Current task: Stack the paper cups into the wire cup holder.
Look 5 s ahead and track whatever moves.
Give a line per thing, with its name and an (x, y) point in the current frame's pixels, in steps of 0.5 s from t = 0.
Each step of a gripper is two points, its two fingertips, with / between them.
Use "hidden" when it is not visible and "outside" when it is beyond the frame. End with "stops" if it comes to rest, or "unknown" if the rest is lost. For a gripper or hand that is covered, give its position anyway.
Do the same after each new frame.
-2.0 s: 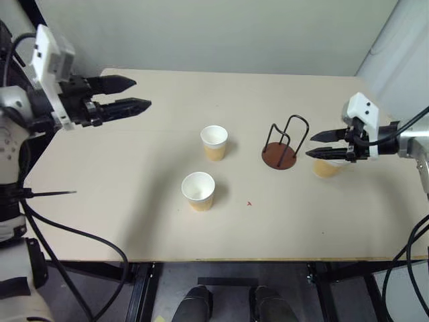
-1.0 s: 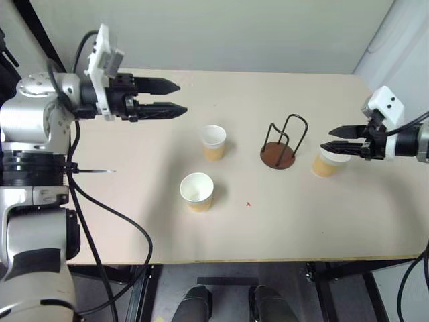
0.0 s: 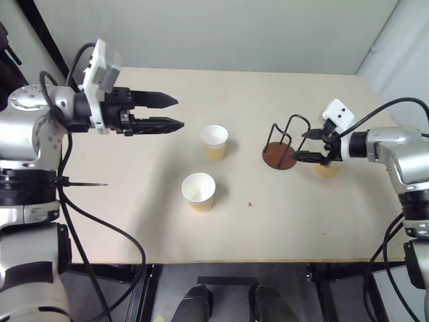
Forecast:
wire cup holder with wooden base: (284, 144) (284, 144) (284, 144) (274, 155) (255, 176) (258, 188) stops
white and tan paper cup: (330, 159) (330, 159) (330, 159) (330, 159) (330, 159) (330, 159) (330, 159) (330, 159) (330, 159) (330, 159) (322, 131)
left gripper: (178, 103)/(184, 125) (176, 101)/(182, 123) (174, 100)/(181, 122) (175, 111)/(181, 134) (181, 136)/(181, 162) (180, 136)/(180, 162) (183, 135)/(183, 160) (188, 134)/(188, 158) (186, 134)/(187, 159) (184, 134)/(185, 159) (178, 131)/(180, 156)
right gripper: (302, 135)/(290, 155) (295, 133)/(283, 152) (287, 138)/(283, 145) (279, 153)/(277, 157) (263, 177)/(262, 182) (270, 189)/(269, 199) (293, 173)/(293, 193) (345, 142)/(340, 175) (332, 149)/(331, 178) (331, 159)/(329, 170) (327, 138)/(324, 144)

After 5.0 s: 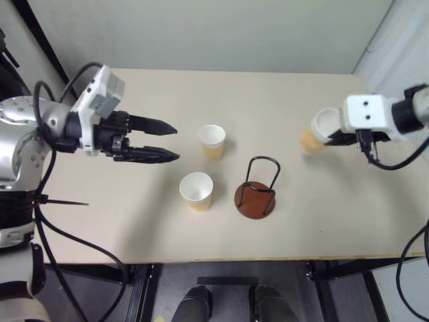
white and tan paper cup: (322, 131) (282, 142) (279, 162) (263, 187) (263, 187) (263, 187) (267, 188) stops
white and tan paper cup: (214, 142) (214, 142) (214, 142) (214, 142) (214, 142) (214, 142) (214, 142) (214, 142) (219, 125) (232, 98) (243, 100)
left gripper: (178, 131)/(180, 156) (176, 126)/(179, 151) (176, 126)/(180, 150) (175, 127)/(178, 152) (174, 111)/(178, 137) (195, 116)/(192, 141) (205, 124)/(200, 148) (210, 132)/(204, 154) (214, 130)/(213, 140) (222, 107)/(225, 116) (231, 111)/(235, 117)
right gripper: (327, 138)/(324, 144) (290, 151)/(288, 158) (287, 171)/(285, 178) (263, 156)/(268, 177) (251, 128)/(255, 150) (261, 123)/(266, 146) (266, 120)/(271, 143) (268, 121)/(273, 144) (277, 128)/(282, 152) (290, 136)/(295, 163) (319, 127)/(319, 166)

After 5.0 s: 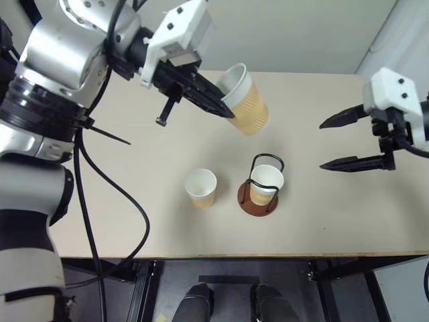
wire cup holder with wooden base: (262, 187) (262, 187) (265, 189) (270, 191) (272, 191) (272, 191) (271, 191) (270, 191) (267, 191) (263, 190) (263, 190)
white and tan paper cup: (267, 185) (267, 185) (271, 187) (276, 188) (279, 189) (278, 189) (276, 190) (275, 190) (272, 189) (267, 188) (267, 188)
white and tan paper cup: (243, 100) (261, 129) (273, 144) (273, 154) (280, 165) (278, 170) (277, 177) (277, 184) (273, 183) (269, 182) (269, 182)
white and tan paper cup: (202, 188) (202, 188) (205, 190) (209, 191) (212, 191) (212, 191) (212, 191) (212, 191) (209, 191) (204, 191) (205, 191)
left gripper: (231, 111)/(235, 117) (251, 137)/(253, 144) (262, 152)/(262, 158) (263, 162)/(262, 167) (269, 170)/(267, 176) (249, 165)/(243, 175) (225, 159)/(215, 176) (202, 154)/(187, 176) (205, 176)/(186, 198) (207, 184)/(186, 205) (206, 189)/(192, 202)
right gripper: (319, 127)/(319, 166) (351, 105)/(342, 148) (355, 111)/(343, 154) (353, 113)/(340, 156) (353, 116)/(340, 158) (336, 118)/(327, 162) (314, 119)/(310, 164) (292, 120)/(293, 166) (292, 116)/(299, 161) (296, 112)/(309, 155) (297, 112)/(310, 153)

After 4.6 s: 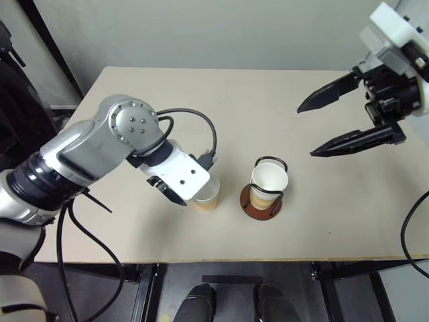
white and tan paper cup: (204, 191) (205, 191) (205, 188) (219, 150) (250, 127) (272, 135) (285, 152) (278, 160) (278, 166) (277, 171) (277, 177)
left gripper: (207, 184)/(187, 206) (205, 190)/(194, 201) (203, 192)/(199, 196) (211, 159)/(211, 163) (238, 135)/(239, 141) (259, 142)/(259, 148) (273, 157)/(271, 162) (266, 164)/(263, 168) (267, 169)/(263, 173) (227, 131)/(231, 138) (175, 85)/(189, 96)
right gripper: (297, 112)/(310, 154) (297, 112)/(310, 153) (298, 112)/(311, 153) (302, 118)/(312, 158) (321, 118)/(325, 158) (344, 117)/(340, 157) (363, 118)/(351, 160) (361, 119)/(350, 161) (364, 119)/(352, 162) (350, 116)/(338, 151) (331, 112)/(318, 139)

